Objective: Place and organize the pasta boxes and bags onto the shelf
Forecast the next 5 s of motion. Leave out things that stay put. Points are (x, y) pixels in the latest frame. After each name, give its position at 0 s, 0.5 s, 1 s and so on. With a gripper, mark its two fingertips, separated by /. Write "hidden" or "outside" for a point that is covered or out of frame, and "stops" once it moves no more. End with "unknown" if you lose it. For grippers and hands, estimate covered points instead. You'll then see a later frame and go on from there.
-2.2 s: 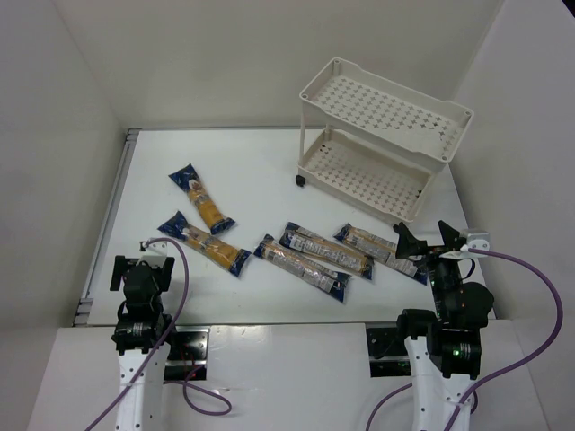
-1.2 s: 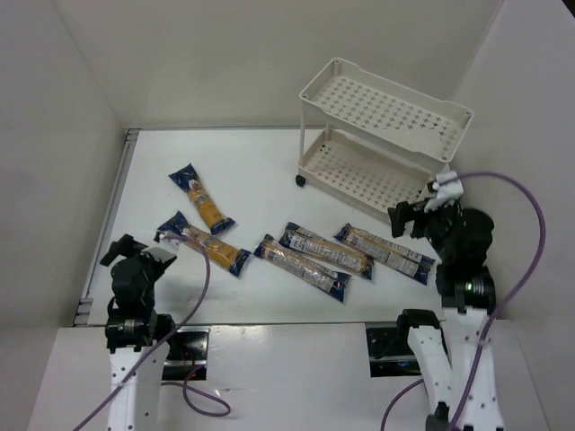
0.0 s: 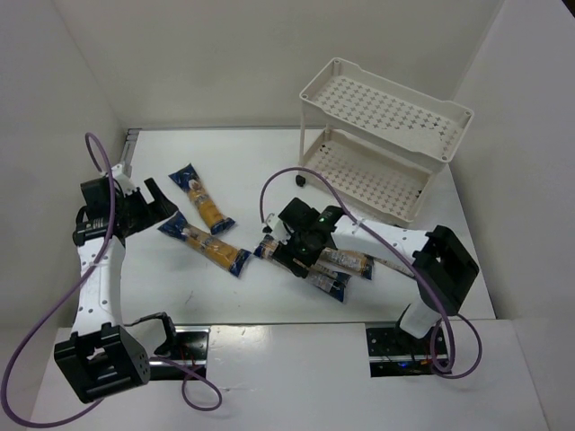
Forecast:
spaghetti bag, label side up: (302, 268) (302, 268) (302, 268) (307, 202) (334, 103) (393, 53) (376, 101) stops
robot's left gripper: (150, 219)/(176, 207) (148, 217)/(174, 205) (148, 216)/(174, 204) (147, 216)/(173, 204) (146, 214)/(172, 203) (145, 212)/(172, 202) (141, 201)/(173, 207) (196, 197)/(199, 228) (208, 221)/(196, 248) (207, 232)/(195, 257) (204, 237)/(202, 248)
robot's right gripper: (296, 275)/(308, 255) (295, 275)/(304, 261) (292, 269)/(297, 262) (284, 222)/(289, 210) (346, 77)/(357, 66) (375, 68)/(393, 48) (375, 62)/(405, 37) (354, 82)/(388, 61) (340, 135)/(367, 113) (333, 141)/(359, 120) (343, 133)/(354, 124)

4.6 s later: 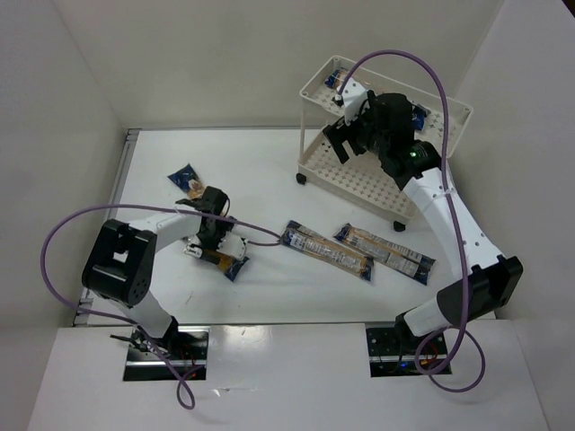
yellow and blue spaghetti bag: (205, 247) (212, 241) (210, 176) (247, 83) (343, 72) (374, 95) (371, 108) (367, 117) stops
robot's left gripper: (207, 229)/(196, 253) (208, 239)/(207, 250) (192, 183)/(196, 195) (230, 64)/(233, 77) (354, 50)/(354, 63) (371, 86)/(368, 99) (370, 59)/(369, 87) outside/(334, 29) (96, 87)/(135, 105) (156, 215)/(184, 215) (171, 193)/(197, 189)
robot's right gripper: (332, 142)/(358, 121) (345, 134)/(354, 126) (360, 133)/(369, 128) (409, 106)/(421, 104) (479, 109)/(493, 111) (491, 119)/(508, 123) (475, 121)/(500, 125) (453, 83)/(495, 83) (253, 154)/(276, 124) (294, 253)/(305, 227) (313, 264)/(325, 240)

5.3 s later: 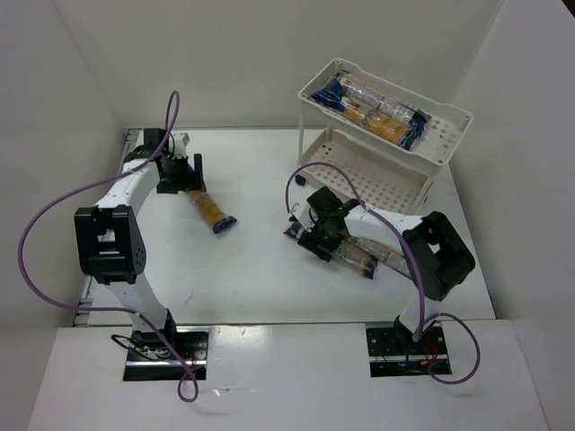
spaghetti bag, label side up: (331, 248) (314, 233) (302, 165) (363, 79) (400, 59) (375, 83) (370, 95) stops
yellow and blue spaghetti bag: (202, 199) (202, 199) (202, 199) (202, 199) (202, 199) (202, 199) (202, 199) (202, 199) (205, 200) (243, 206) (299, 204)
robot's left gripper: (178, 192)/(205, 190) (176, 191)/(202, 189) (168, 184)/(196, 184) (163, 188)/(192, 189) (168, 187)/(196, 189) (171, 187)/(198, 189) (174, 190)/(200, 184) (193, 206)/(218, 199) (199, 202)/(209, 201) (245, 232)/(248, 243) (308, 183)/(306, 194)
robot's right gripper: (322, 258)/(332, 239) (319, 257)/(323, 248) (283, 187)/(289, 176) (347, 45)/(361, 34) (382, 60)/(390, 50) (364, 86)/(382, 62) (367, 68)/(397, 48) (373, 72)/(408, 62) (379, 69)/(394, 65) (388, 65)/(401, 62) (403, 74)/(415, 71)

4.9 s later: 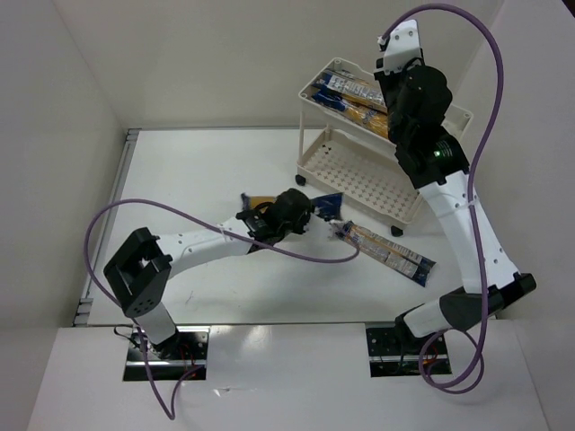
yellow and blue spaghetti bag: (292, 207) (340, 182) (363, 162) (356, 174) stops
spaghetti bag, label side up: (385, 254) (385, 254) (385, 254) (385, 254) (385, 254) (385, 254) (384, 254) (382, 251) (344, 253) (335, 253) (331, 245)
robot's left gripper: (290, 198)/(288, 209) (340, 173)/(337, 183) (365, 146)/(358, 165) (351, 135)/(346, 160) (296, 164)/(299, 194) (167, 198)/(193, 219) (158, 209)/(187, 222) (163, 219)/(190, 234) (156, 215)/(185, 229) stops
robot's right gripper: (398, 70)/(411, 67) (426, 78)/(440, 75) (435, 93)/(454, 90) (428, 94)/(457, 88) (368, 132)/(393, 115) (344, 245)/(355, 225) (366, 253)/(381, 235) (378, 250)/(379, 248) (327, 253)/(342, 231) (322, 266)/(333, 243) (325, 258)/(328, 250)

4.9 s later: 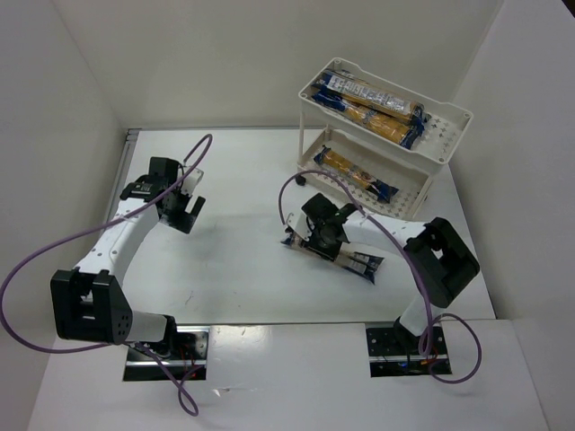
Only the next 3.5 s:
spaghetti bag, label side up: (332, 254) (327, 194) (355, 171) (354, 182) hidden (350, 189) stops
robot's left gripper: (158, 214)/(186, 227) (156, 204)/(184, 218) (155, 201)/(184, 215) (155, 201)/(184, 215) (156, 201)/(184, 215) (157, 199)/(185, 213) (168, 212)/(194, 228) (164, 235)/(187, 258)
robot's right gripper: (325, 258)/(328, 250) (319, 190)/(323, 181) (358, 165)/(362, 157) (352, 163)/(364, 142) (321, 184)/(332, 159) (312, 157)/(334, 131) (471, 116)/(517, 120) (508, 163)/(560, 180)

